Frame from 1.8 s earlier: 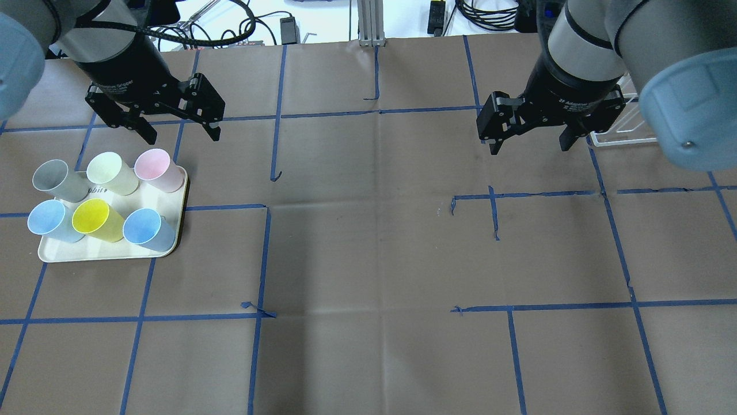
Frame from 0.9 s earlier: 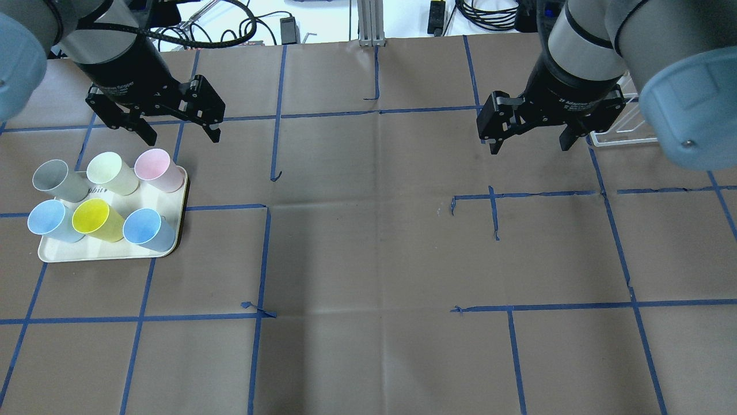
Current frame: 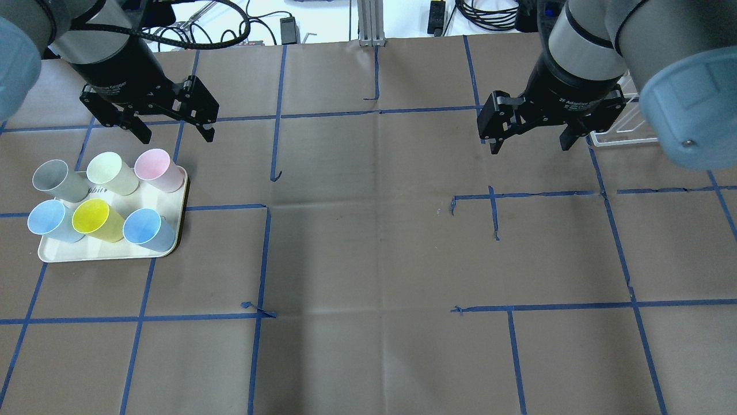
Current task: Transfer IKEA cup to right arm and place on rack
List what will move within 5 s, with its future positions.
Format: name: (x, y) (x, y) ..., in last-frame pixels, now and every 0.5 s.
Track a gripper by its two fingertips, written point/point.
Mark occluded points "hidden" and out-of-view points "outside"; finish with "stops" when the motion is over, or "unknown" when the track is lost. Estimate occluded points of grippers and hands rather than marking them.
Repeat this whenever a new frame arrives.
pink cup: (159, 171) (159, 171) (159, 171) (159, 171) (159, 171) (159, 171) (159, 171) (159, 171) (159, 172) (156, 170) (146, 160)
robot's left gripper: (151, 139)/(209, 137) (122, 121)/(175, 118) (106, 97)/(154, 96) (130, 117)/(173, 117) (145, 143)/(184, 144) (141, 157)/(179, 157) (148, 166)/(185, 165) (151, 171)/(188, 170) (153, 170)/(186, 169) (167, 170)/(173, 170) (163, 159)/(164, 159)

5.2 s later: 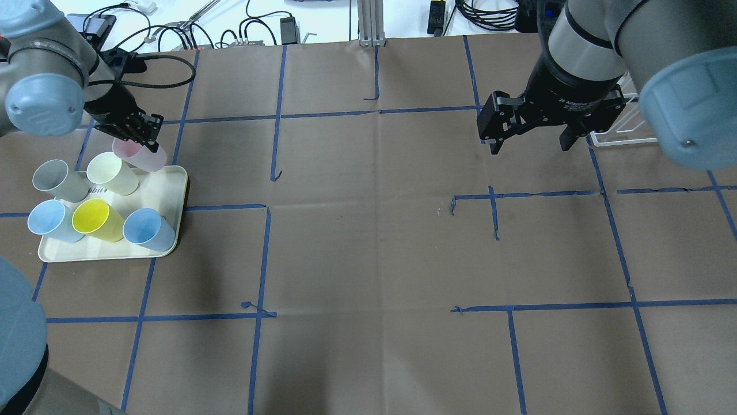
pink cup: (139, 152) (120, 121) (150, 106) (180, 90) (212, 75) (244, 61) (274, 51) (293, 57) (312, 64) (326, 70) (338, 76)
robot's left gripper: (153, 148)/(154, 148) (131, 114)/(132, 114) (155, 99)/(157, 99) (192, 86)/(193, 86) (223, 76)/(224, 76) (248, 68)/(249, 69) (281, 62)/(281, 62) (302, 62)/(303, 63) (315, 83)/(316, 85) (331, 94)/(331, 96) (346, 101)/(347, 102)
robot's right gripper: (494, 150)/(558, 147) (494, 149)/(558, 147) (494, 149)/(558, 147) (494, 150)/(558, 148) (494, 150)/(558, 148) (494, 152)/(558, 149) (477, 124)/(537, 125) (446, 88)/(494, 107) (432, 68)/(467, 105) (429, 37)/(449, 88) (432, 24)/(442, 79)

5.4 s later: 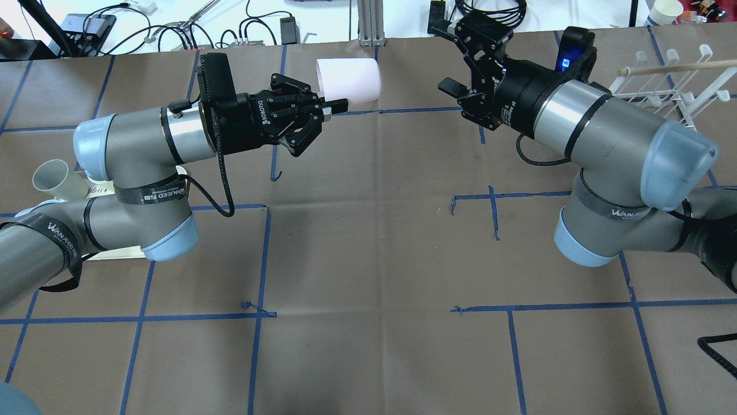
robot's right gripper: (436, 28)/(441, 81) (421, 50)/(427, 98) (424, 47)/(428, 96) (416, 44)/(415, 96) (415, 43)/(414, 94) (388, 48)/(389, 98) (375, 41)/(376, 92) (363, 45)/(365, 95) (358, 47)/(360, 97) stops

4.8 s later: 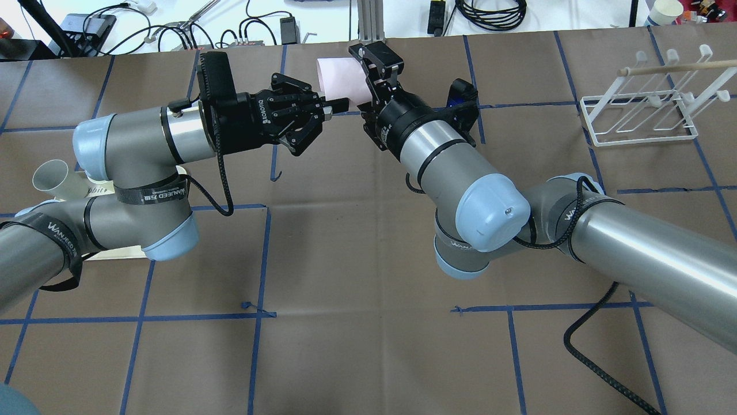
pink cup: (348, 81) (348, 81) (348, 81) (348, 82) (354, 80) (377, 63) (400, 46) (434, 55) (496, 47) (570, 34) (636, 22)
robot's left gripper: (349, 101)/(349, 102) (349, 100)/(349, 101) (348, 97)/(350, 101) (342, 85)/(351, 109) (317, 69)/(336, 111) (276, 59)/(296, 93) (245, 57)/(271, 75) (223, 58)/(255, 61) (222, 62)/(263, 60) (194, 85)/(242, 82) (170, 111)/(223, 103)
robot's right gripper: (356, 48)/(356, 94) (356, 49)/(356, 91) (355, 51)/(356, 88) (355, 51)/(355, 86) (355, 51)/(355, 86) (366, 29)/(366, 65) (402, 5)/(411, 36) (423, 27)/(443, 44) (487, 18)/(515, 23) (559, 9)/(590, 10) outside

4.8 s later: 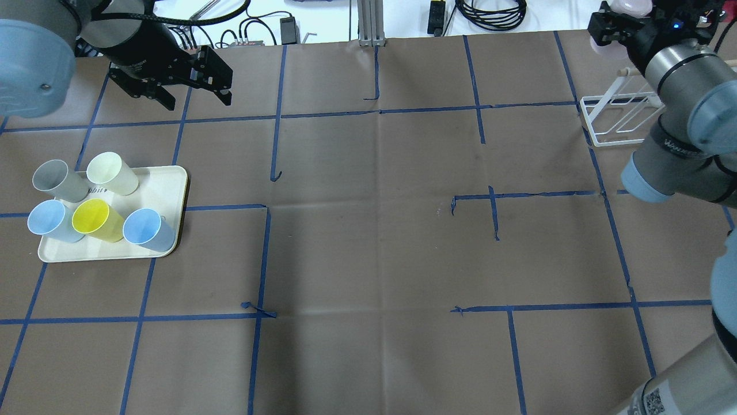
pink cup: (618, 27) (658, 16) (656, 18) (655, 25) (654, 32) (653, 40) (646, 47) (641, 53) (626, 74) stops
robot's left gripper: (176, 106)/(228, 101) (159, 115)/(215, 106) (154, 126)/(210, 118) (154, 125)/(210, 118) (162, 125)/(219, 123) stops
robot's right gripper: (605, 4)/(640, 1) outside (642, 4)/(676, 0) (639, 7)/(671, 3) (632, 16)/(664, 13) (640, 23)/(672, 20) (634, 32)/(665, 29) (629, 36)/(659, 34) (625, 36)/(668, 34) (633, 21)/(679, 18) outside

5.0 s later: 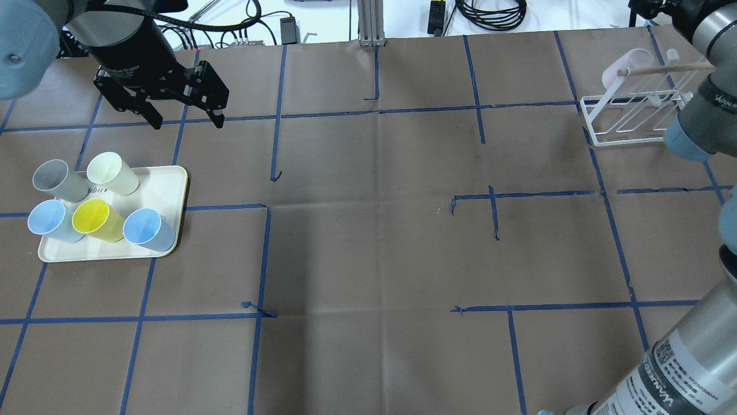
robot's left gripper: (163, 125)/(219, 124) (162, 126)/(219, 125) (136, 152)/(192, 152) (83, 183)/(138, 183) (73, 192)/(126, 193) (104, 200)/(151, 201) (129, 208)/(171, 207) (145, 222)/(186, 220) (149, 229)/(189, 227) (154, 232)/(183, 231) (163, 231)/(164, 231)

